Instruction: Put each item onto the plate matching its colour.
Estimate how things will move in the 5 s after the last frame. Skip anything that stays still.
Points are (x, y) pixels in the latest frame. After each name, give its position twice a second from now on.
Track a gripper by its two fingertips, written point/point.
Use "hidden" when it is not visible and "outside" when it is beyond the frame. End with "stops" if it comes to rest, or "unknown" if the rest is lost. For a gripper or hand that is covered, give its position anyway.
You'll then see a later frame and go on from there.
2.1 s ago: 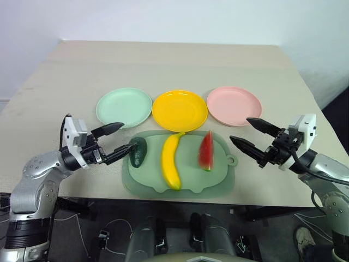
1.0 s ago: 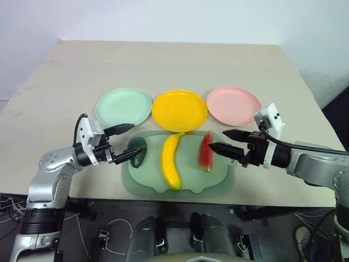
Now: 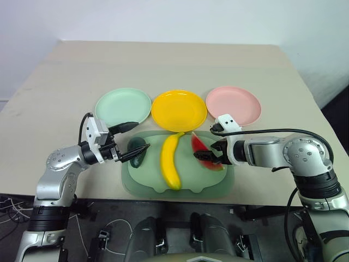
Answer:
watermelon slice: (206, 153) (208, 153) (211, 144) (227, 103) (231, 101) (233, 104) (234, 104) (229, 103) (232, 105) (233, 104) (235, 103)
yellow banana: (169, 161) (169, 161) (169, 161) (168, 161) (165, 162) (165, 162) (165, 161) (165, 158) (164, 156) stops
left gripper: (140, 123)/(151, 145) (138, 123)/(149, 145) (135, 126)/(146, 147) (131, 126)/(143, 147) (129, 126)/(142, 147) (127, 126)/(139, 146) (125, 125)/(136, 146) (126, 122)/(136, 145) (125, 121)/(136, 144) (126, 120)/(137, 142) (126, 119)/(138, 141)
right gripper: (210, 146)/(194, 154) (209, 145)/(197, 157) (212, 137)/(200, 148) (229, 101)/(217, 107) (238, 94)/(222, 98) (218, 107)/(203, 111) (185, 129)/(172, 135) (162, 139)/(146, 151) (166, 143)/(151, 157) (169, 147)/(156, 161) (170, 148)/(159, 161)

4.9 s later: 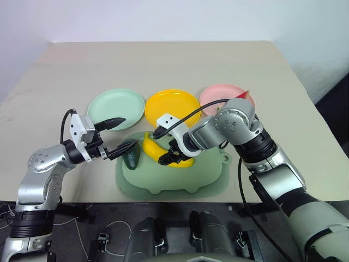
yellow banana: (164, 156) (167, 152) (170, 105) (168, 109) (167, 110) (167, 110) (169, 111) (170, 111) (174, 111) stops
dark green avocado: (131, 153) (131, 153) (129, 154) (129, 154) (129, 154) (129, 154) (131, 153) (131, 153) (136, 148) (141, 144) (124, 114)
left gripper: (126, 119)/(139, 140) (125, 121)/(136, 144) (127, 120)/(140, 141) (126, 122)/(139, 143) (125, 121)/(139, 142) (121, 121)/(135, 142) (114, 126)/(129, 146) (118, 133)/(138, 146) (128, 142)/(148, 151) (134, 141)/(151, 149) (114, 115)/(135, 120)
right gripper: (170, 149)/(158, 162) (171, 146)/(161, 157) (175, 100)/(164, 109) (176, 99)/(162, 112) (177, 78)/(161, 90) (187, 96)/(173, 114) (187, 120)/(175, 141) (183, 123)/(171, 145) (187, 121)/(174, 142) (191, 122)/(177, 142) (189, 124)/(176, 144)

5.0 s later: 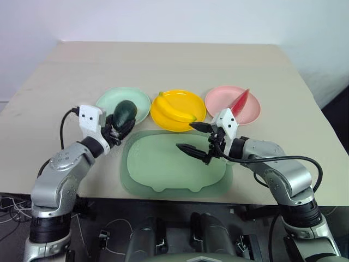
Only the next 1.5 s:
dark green avocado: (124, 114) (111, 102) (112, 111) (113, 112)
left gripper: (114, 115)/(135, 120) (105, 100)/(121, 103) (104, 108)/(123, 104) (93, 111)/(116, 123)
right gripper: (189, 124)/(176, 144) (187, 124)/(174, 145) (186, 123)/(173, 144) (191, 114)/(177, 134)

